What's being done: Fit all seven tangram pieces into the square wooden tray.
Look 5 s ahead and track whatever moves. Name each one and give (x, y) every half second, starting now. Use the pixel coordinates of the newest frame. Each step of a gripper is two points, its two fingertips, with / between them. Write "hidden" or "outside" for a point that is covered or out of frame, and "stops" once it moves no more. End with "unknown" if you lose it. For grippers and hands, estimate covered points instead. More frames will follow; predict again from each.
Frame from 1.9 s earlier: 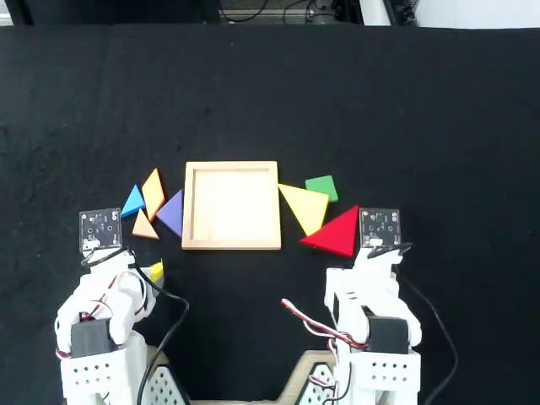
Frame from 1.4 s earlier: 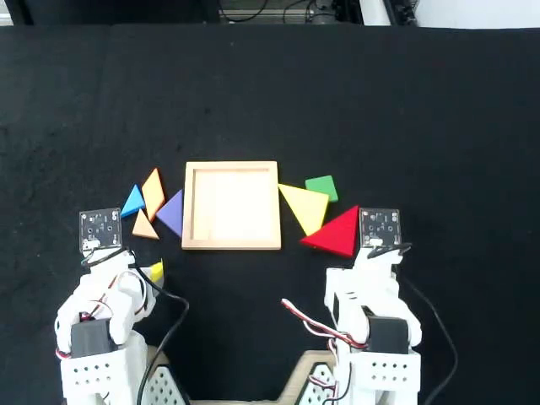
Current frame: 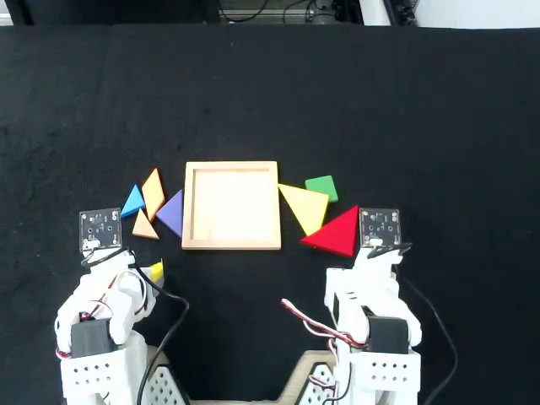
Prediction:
left gripper: (118, 267)/(161, 260) (118, 267)/(161, 260) (118, 267)/(161, 260) (121, 267)/(164, 261) (134, 267)/(177, 264) (137, 261)/(181, 258) (125, 238)/(169, 231) (113, 220)/(157, 210) (106, 221)/(150, 211) stops
right gripper: (348, 272)/(358, 272) (348, 272)/(358, 272) (348, 272)/(358, 272) (348, 272)/(358, 272) (348, 272)/(358, 272) (348, 272)/(358, 272) (348, 266)/(359, 266) (348, 254)/(360, 254) (342, 249)/(355, 247) (333, 245)/(346, 239) (323, 242)/(336, 232)

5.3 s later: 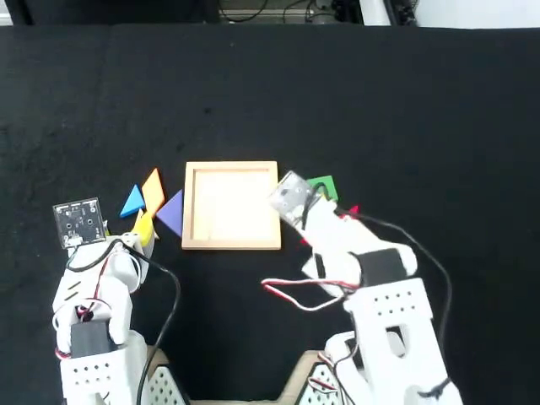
right gripper: (317, 240)/(331, 228) (322, 249)/(340, 231) (323, 248)/(343, 230) (328, 246)/(344, 226) (332, 243)/(346, 222) (337, 246)/(348, 223) (344, 236)/(351, 213) (363, 242)/(370, 219) (347, 253)/(354, 230) (346, 248)/(353, 225) (345, 249)/(351, 226)

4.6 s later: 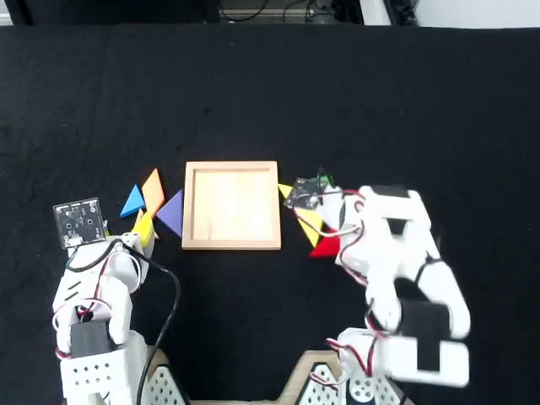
large red triangle: (343, 240) (343, 240) (342, 239) (342, 238) (342, 237) (342, 237) (342, 236) (342, 236) (342, 229) (341, 203) (342, 201)
green square: (321, 190) (321, 190) (321, 190) (321, 190) (321, 190) (321, 190) (321, 190) (321, 190) (320, 188) (315, 181) (315, 181)
right gripper: (347, 246)/(354, 224) (344, 250)/(350, 227) (342, 252)/(347, 230) (343, 252)/(348, 230) (344, 250)/(349, 229) (343, 246)/(348, 224) (342, 241)/(347, 219) (345, 239)/(351, 217) (353, 234)/(360, 213) (353, 209)/(360, 189) (335, 197)/(346, 177)

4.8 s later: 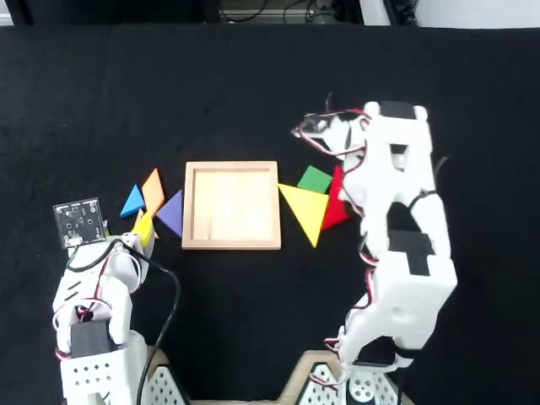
large yellow triangle: (307, 208) (307, 208) (307, 208) (307, 208) (310, 215) (313, 222) (318, 226) (294, 218) (268, 215) (241, 212) (232, 209)
left gripper: (106, 221)/(150, 211) (109, 220)/(153, 211) (109, 220)/(153, 211) (109, 220)/(153, 211) (109, 220)/(153, 211) (109, 220)/(153, 211) (109, 220)/(153, 211) (109, 220)/(153, 211) (97, 223)/(139, 210) (85, 227)/(125, 209) (81, 227)/(120, 208)
right gripper: (352, 200)/(358, 181) (309, 192)/(328, 172) (306, 200)/(332, 181) (300, 204)/(327, 186) (301, 211)/(326, 194) (302, 219)/(325, 202) (309, 217)/(326, 208) (284, 210)/(301, 200) (259, 208)/(275, 196) (234, 206)/(248, 193) (226, 202)/(239, 189)

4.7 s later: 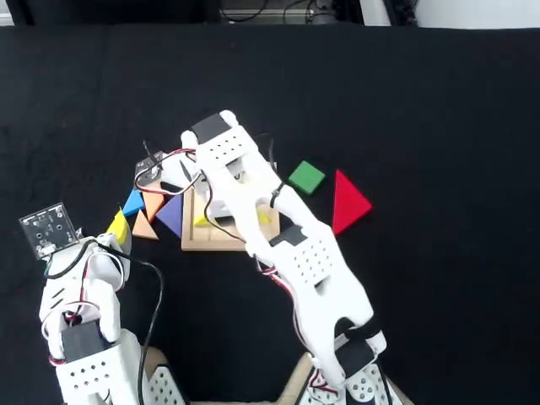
large yellow triangle: (230, 211) (232, 208) (232, 209) (231, 210) (231, 215) (230, 224) (228, 238) (228, 240) (228, 240) (229, 239) (233, 236)
square wooden tray: (231, 207) (231, 207) (231, 207) (231, 207) (231, 207) (231, 207) (230, 216) (230, 218) (231, 217) stops
right gripper: (224, 205)/(238, 192) (227, 199)/(240, 187) (228, 198)/(242, 187) (228, 192)/(241, 183) (228, 191)/(240, 185) (229, 201)/(240, 195) (231, 216)/(241, 211) (247, 209)/(257, 205) (258, 203)/(268, 199) (268, 198)/(278, 194) (273, 190)/(283, 185)

